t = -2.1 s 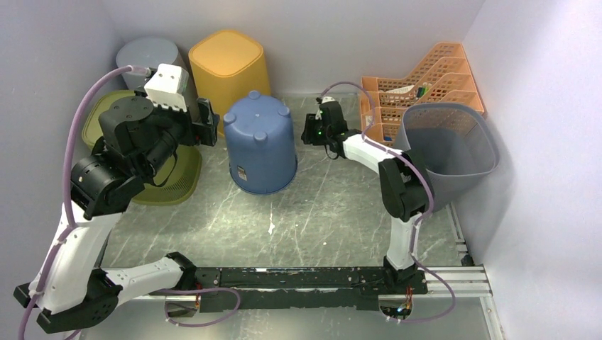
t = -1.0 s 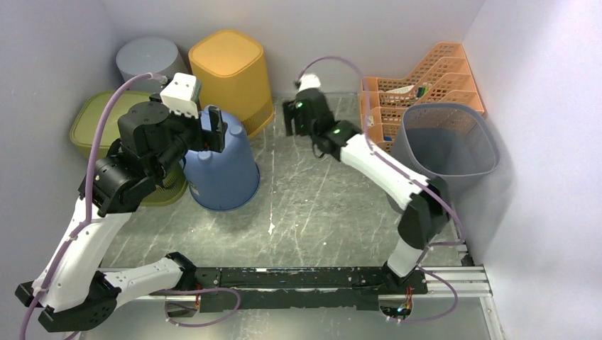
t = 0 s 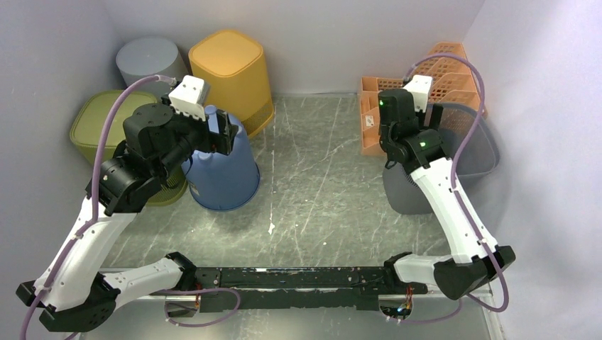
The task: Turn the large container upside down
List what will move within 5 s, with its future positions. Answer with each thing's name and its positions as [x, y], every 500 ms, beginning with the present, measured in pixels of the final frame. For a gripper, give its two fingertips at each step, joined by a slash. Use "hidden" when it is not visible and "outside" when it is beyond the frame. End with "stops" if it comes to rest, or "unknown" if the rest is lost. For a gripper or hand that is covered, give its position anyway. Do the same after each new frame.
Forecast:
large grey slotted bin: [439, 157] [444, 164] [420, 151] [359, 134] [321, 126] [312, 136] [314, 146] [318, 151] stops
robot's left gripper: [205, 116]/[237, 126] [207, 118]/[238, 128] [205, 117]/[237, 127] [198, 111]/[231, 121] [193, 113]/[227, 122] [195, 115]/[228, 124] [214, 117]/[245, 127] [257, 115]/[284, 123] [259, 106]/[282, 108] [277, 118]/[297, 122] [281, 118]/[303, 123]
robot's right gripper: [398, 123]/[431, 129] [406, 140]/[409, 140] [402, 121]/[403, 122] [353, 107]/[355, 108] [313, 107]/[314, 107] [334, 129]/[335, 129] [344, 160]/[344, 160] [346, 163]/[346, 164] [348, 167]/[349, 168] stops

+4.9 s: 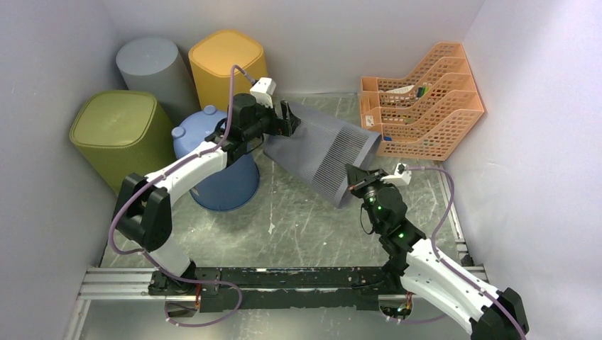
large grey slotted bin: [323, 153] [321, 153] [319, 153] [319, 154] [317, 149] [320, 137] [327, 126] [325, 118] [315, 114] stops
robot's left gripper: [281, 117]/[302, 122] [339, 136]/[356, 153] [294, 94]/[317, 103] [283, 107]/[304, 112] [279, 111]/[301, 116] [293, 94]/[317, 102] [312, 98]/[334, 110] [318, 107]/[339, 120] [313, 112]/[334, 126] [282, 114]/[306, 129] [271, 134]/[295, 148]
robot's right gripper: [348, 168]/[349, 168] [343, 169]/[344, 170] [342, 171]/[343, 171] [342, 172]/[343, 172] [339, 173]/[340, 174] [338, 175]/[340, 177] [332, 183]/[336, 185] [306, 191]/[310, 192] [306, 181]/[316, 183] [322, 166]/[351, 168] [332, 147]/[364, 149]

